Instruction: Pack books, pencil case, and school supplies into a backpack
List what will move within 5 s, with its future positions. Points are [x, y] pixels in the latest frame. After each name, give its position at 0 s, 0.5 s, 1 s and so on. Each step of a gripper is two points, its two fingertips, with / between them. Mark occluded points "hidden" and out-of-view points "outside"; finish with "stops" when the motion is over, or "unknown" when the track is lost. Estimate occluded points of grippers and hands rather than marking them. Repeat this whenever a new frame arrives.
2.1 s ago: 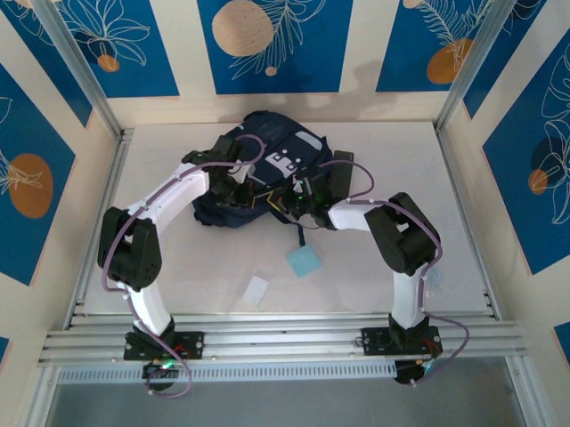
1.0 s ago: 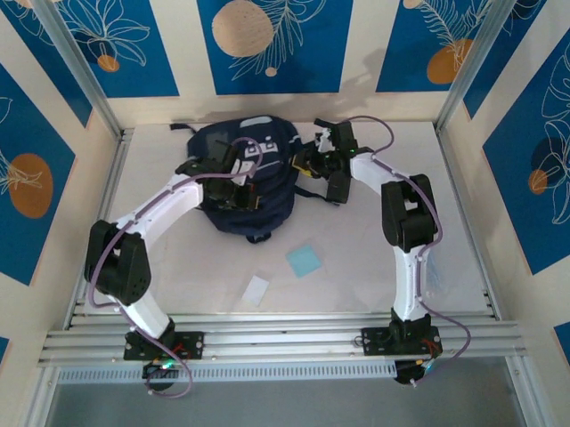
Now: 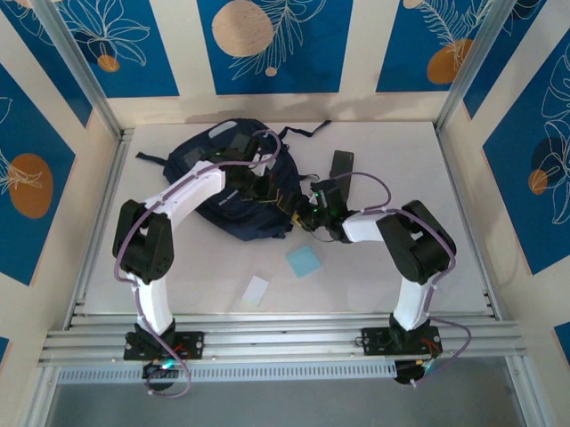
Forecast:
black pencil case: [340, 176] [340, 176] [340, 176] [340, 176] [340, 176] [340, 176] [340, 176] [340, 176] [354, 173] [360, 182] [325, 184]
left gripper: [277, 190]/[272, 202] [260, 214]/[259, 217] [236, 216]/[235, 220] [225, 207]/[223, 211] [213, 198]/[211, 202] [218, 191]/[213, 203] [242, 203]/[236, 216] [249, 200]/[243, 214] [280, 196]/[270, 209] [274, 191]/[269, 203] [271, 178]/[267, 187]
right gripper: [279, 201]/[295, 221] [278, 209]/[283, 215] [285, 203]/[291, 211] [286, 197]/[290, 204] [287, 191]/[290, 196] [291, 185]/[310, 197] [317, 179]/[341, 187] [323, 185]/[348, 192] [340, 182]/[361, 189] [347, 191]/[368, 197] [318, 189]/[335, 199]

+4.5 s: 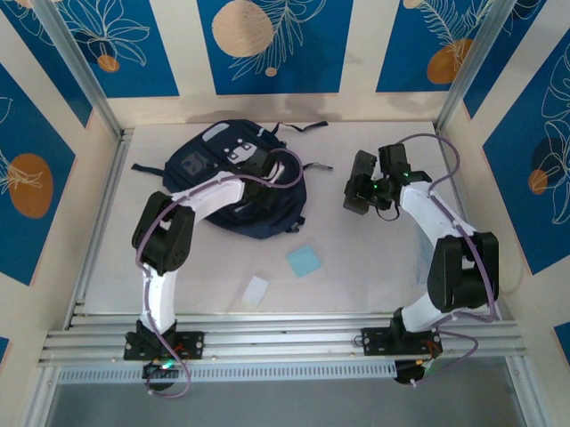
navy blue backpack: [238, 179] [243, 181] [248, 184] [253, 187] stops
black pencil case: [360, 182] [325, 184] [291, 185] [256, 187] hidden hidden hidden hidden hidden hidden hidden
clear plastic stationery pouch: [429, 260] [429, 260] [429, 260] [429, 260] [429, 260] [429, 260] [430, 260] [430, 260] [416, 255] [393, 247] [372, 242]
left gripper: [274, 191]/[269, 203] [271, 178]/[268, 187] [268, 166]/[266, 172] [265, 153]/[265, 157] [264, 162]/[264, 165] [264, 171]/[264, 174] [263, 175]/[263, 178] stops
right gripper: [347, 191]/[368, 197] [318, 189]/[335, 199] [288, 187]/[302, 200] [258, 184]/[269, 201] [323, 206]/[339, 225] [387, 227]/[408, 250] [411, 231]/[436, 258] [408, 224]/[435, 254] [392, 218]/[420, 246] [367, 211]/[396, 236] [346, 209]/[376, 230]

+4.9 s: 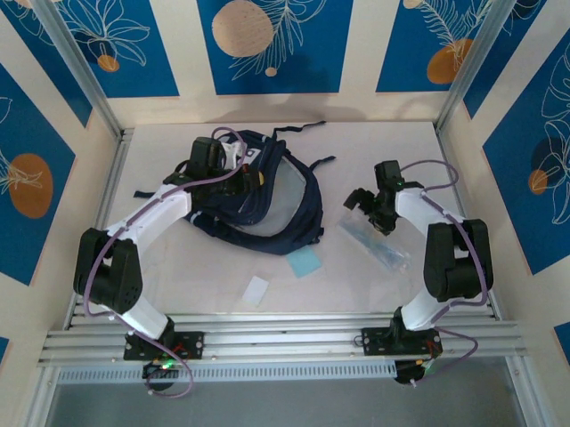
clear plastic stationery pouch: [374, 241] [365, 246] [357, 250] [351, 253] [350, 255] [330, 231] [292, 195] hidden hidden hidden hidden
left gripper: [262, 177]/[262, 181] [262, 177]/[262, 181] [262, 177]/[262, 181] [262, 177]/[262, 181] [262, 177]/[262, 181] [261, 171]/[261, 175] [262, 164]/[262, 168] [264, 160]/[264, 164] [266, 157]/[266, 160] [268, 154]/[269, 157] [272, 156]/[271, 161]
right gripper: [347, 206]/[377, 228] [343, 220]/[374, 239] [338, 233]/[371, 250] [337, 241]/[366, 254] [343, 242]/[356, 250] [334, 224]/[339, 229] [293, 192]/[297, 197] [276, 182]/[283, 190] [283, 186]/[294, 198] [291, 191]/[306, 207] [299, 189]/[314, 204]

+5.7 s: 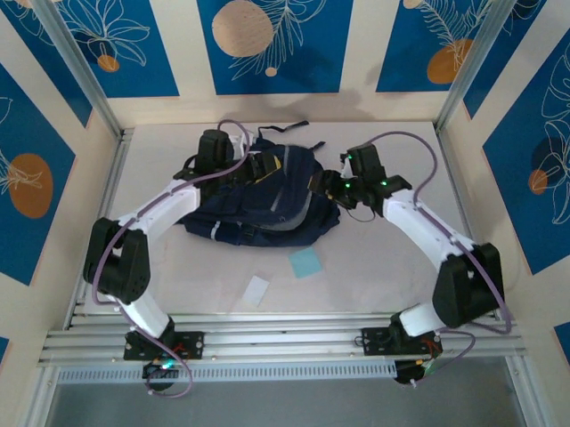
navy blue backpack: [263, 193] [263, 193] [263, 193] [263, 193] [264, 194] [259, 191] [256, 190] [262, 189] [270, 187] [279, 183] [281, 184]
left gripper: [278, 161]/[275, 170] [250, 195]/[241, 210] [236, 207]/[224, 225] [235, 205]/[224, 224] [234, 203]/[224, 223] [233, 205]/[225, 223] [232, 206]/[225, 221] [236, 202]/[229, 216] [244, 198]/[235, 216] [254, 195]/[240, 219] [264, 201]/[256, 216]
right gripper: [310, 182]/[325, 197] [319, 197]/[340, 212] [297, 213]/[318, 225] [266, 225]/[286, 236] [235, 238]/[255, 247] [240, 232]/[250, 240] [253, 234]/[256, 238] [288, 227]/[290, 231] [293, 224]/[295, 228] [275, 225]/[278, 229] [276, 231]/[279, 234]

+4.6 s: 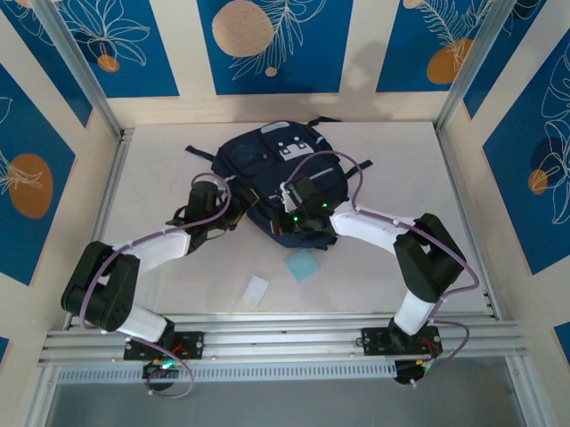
left gripper: [256, 194]/[241, 220] [266, 203]/[259, 215] [258, 204]/[256, 209] [248, 181]/[245, 189] [244, 169]/[240, 180] [246, 180]/[242, 188] [247, 191]/[244, 197] [246, 196]/[243, 201] [244, 199]/[241, 204] stops
right gripper: [272, 225]/[274, 230] [277, 232]/[280, 236] [330, 214]/[333, 219] [305, 215]/[307, 218] [280, 213]/[282, 217] [286, 215]/[289, 220] [293, 217]/[297, 223] [314, 197]/[318, 201] [313, 188]/[319, 194] [294, 191]/[306, 199] [276, 197]/[291, 206]

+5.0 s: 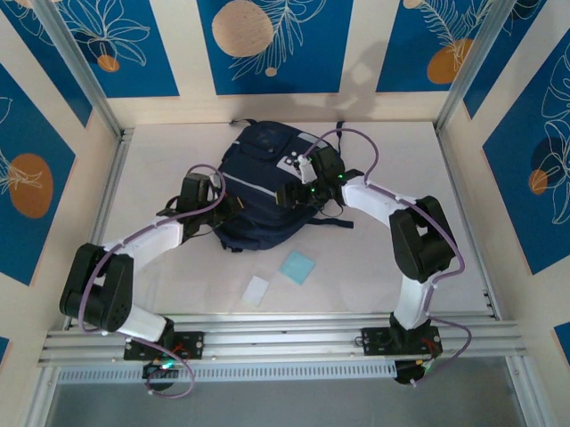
light blue sticky note pad: [297, 267] [297, 267] [297, 267] [297, 267] [297, 267] [297, 267] [297, 267] [297, 267] [301, 268] [306, 271] [311, 274]
left gripper: [242, 203]/[240, 208] [243, 201]/[240, 207] [248, 202]/[243, 214] [265, 212]/[258, 226] [279, 221]/[271, 232] [276, 219]/[269, 227] [267, 220]/[265, 223] [264, 216]/[262, 219] [265, 217]/[263, 221] [276, 217]/[274, 220] [294, 214]/[292, 218]
right gripper: [276, 197]/[291, 206] [263, 217]/[283, 220] [274, 206]/[290, 215] [280, 200]/[289, 209] [279, 202]/[284, 208] [280, 204]/[285, 210] [280, 201]/[284, 207] [287, 196]/[290, 202] [309, 181]/[311, 186] [316, 186]/[318, 190] [313, 203]/[316, 207]

